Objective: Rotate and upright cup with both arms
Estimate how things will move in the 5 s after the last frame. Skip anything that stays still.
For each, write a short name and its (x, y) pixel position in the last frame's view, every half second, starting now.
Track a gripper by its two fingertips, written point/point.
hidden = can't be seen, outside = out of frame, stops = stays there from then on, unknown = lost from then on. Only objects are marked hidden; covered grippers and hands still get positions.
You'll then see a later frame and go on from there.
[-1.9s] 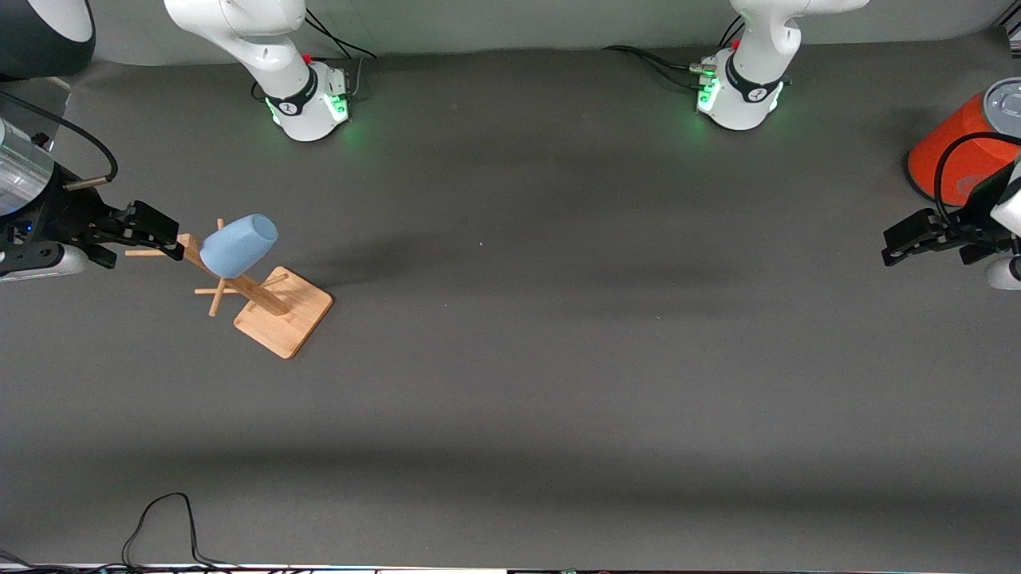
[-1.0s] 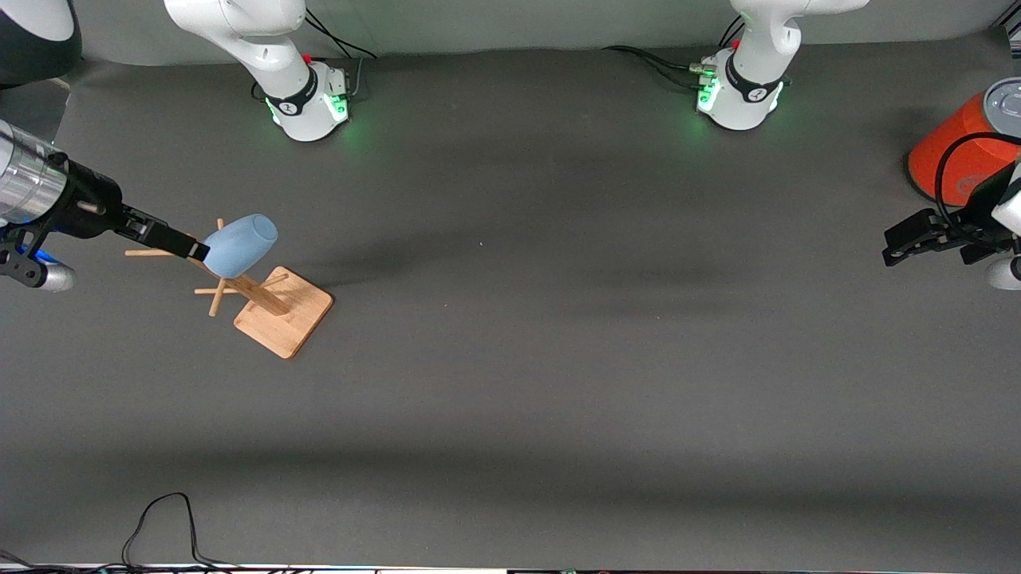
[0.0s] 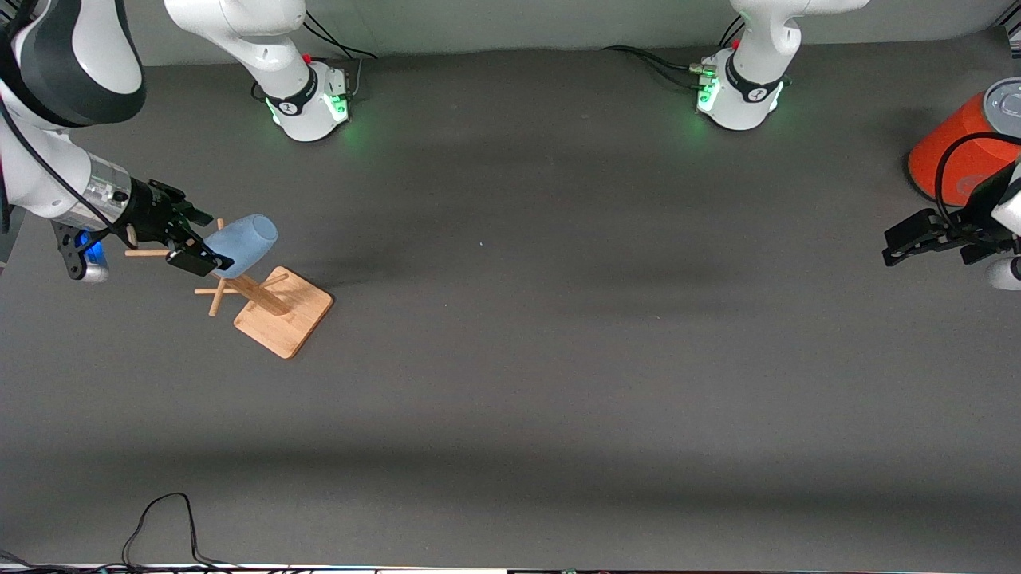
robot's right gripper: (210, 223)/(229, 263) (237, 234)/(253, 274) (240, 234)/(256, 273) (245, 233)/(259, 267) (248, 221)/(263, 256) (244, 218)/(261, 258) (230, 233)/(246, 272) (228, 237)/(245, 276) (232, 240)/(246, 273) (235, 239)/(249, 272) (237, 232)/(250, 266)

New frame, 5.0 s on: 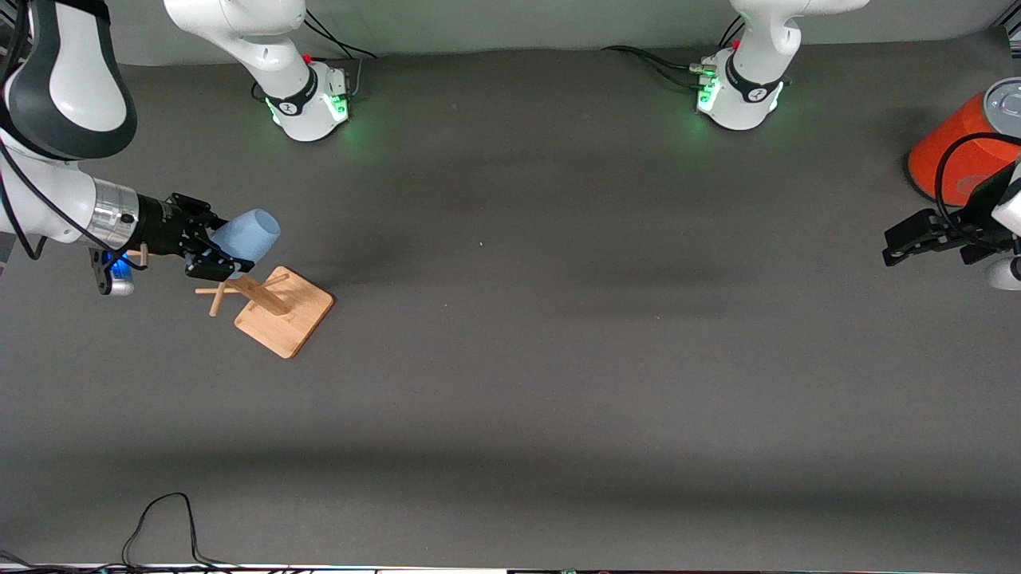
light blue cup: (244, 239) (274, 225) (304, 211) (397, 215) (483, 219) (527, 224) (548, 232) (549, 236) (547, 241) stops
robot's left gripper: (889, 259)/(961, 258) (889, 259)/(962, 258) (889, 259)/(962, 258) (889, 259)/(962, 258) (889, 259)/(962, 258) (889, 259)/(961, 258) (889, 259)/(962, 257) (889, 258)/(961, 256) (888, 257)/(961, 255) (883, 250)/(955, 248) (853, 240)/(923, 239)
robot's right gripper: (237, 231)/(251, 265) (251, 217)/(263, 253) (298, 201)/(310, 240) (398, 199)/(410, 238) (468, 210)/(483, 248) (519, 214)/(533, 247) (535, 221)/(547, 250) (536, 224)/(546, 252) (537, 223)/(550, 257) (512, 192)/(534, 230) (401, 225)/(439, 260)

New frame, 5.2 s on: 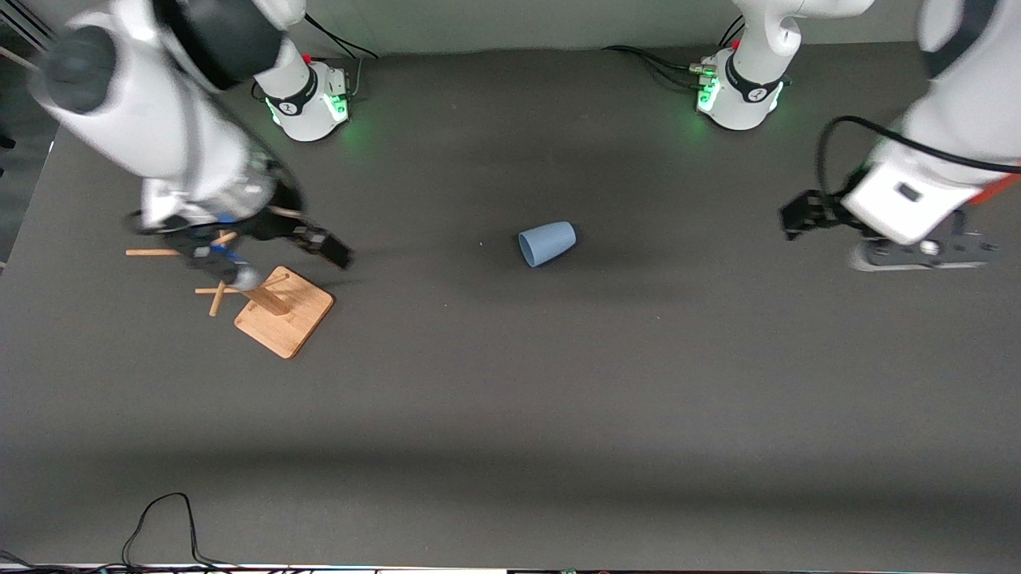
light blue cup: (547, 244) (544, 238) (541, 233) stops
robot's left gripper: (794, 234)/(863, 231) (671, 214)/(735, 204) (552, 228)/(606, 209) (503, 232)/(550, 213) (501, 224)/(539, 207) (515, 234)/(549, 218) (520, 235)/(552, 219) (523, 231)/(553, 213) (528, 229)/(557, 211) (540, 225)/(554, 216) (549, 218)/(551, 217)
robot's right gripper: (306, 238)/(351, 264) (142, 270)/(197, 274) (120, 266)/(180, 265) (110, 272)/(171, 270) (84, 271)/(146, 264) stops

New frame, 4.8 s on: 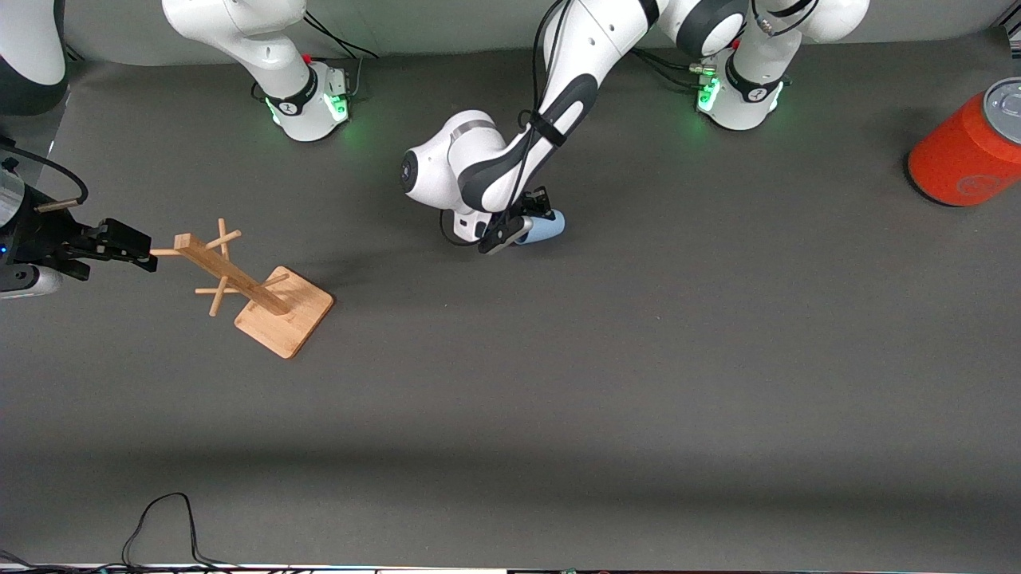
light blue cup: (539, 225) (534, 234) hidden hidden hidden (589, 267) (586, 271) stops
robot's left gripper: (548, 218)/(552, 215) (548, 226)/(550, 225) (565, 238)/(568, 236) (604, 250)/(607, 249) (618, 259)/(621, 258) (602, 274)/(605, 273) (597, 280)/(599, 280) (587, 281)/(610, 279) (577, 281)/(618, 278) (585, 260)/(630, 256) (636, 237)/(688, 229)

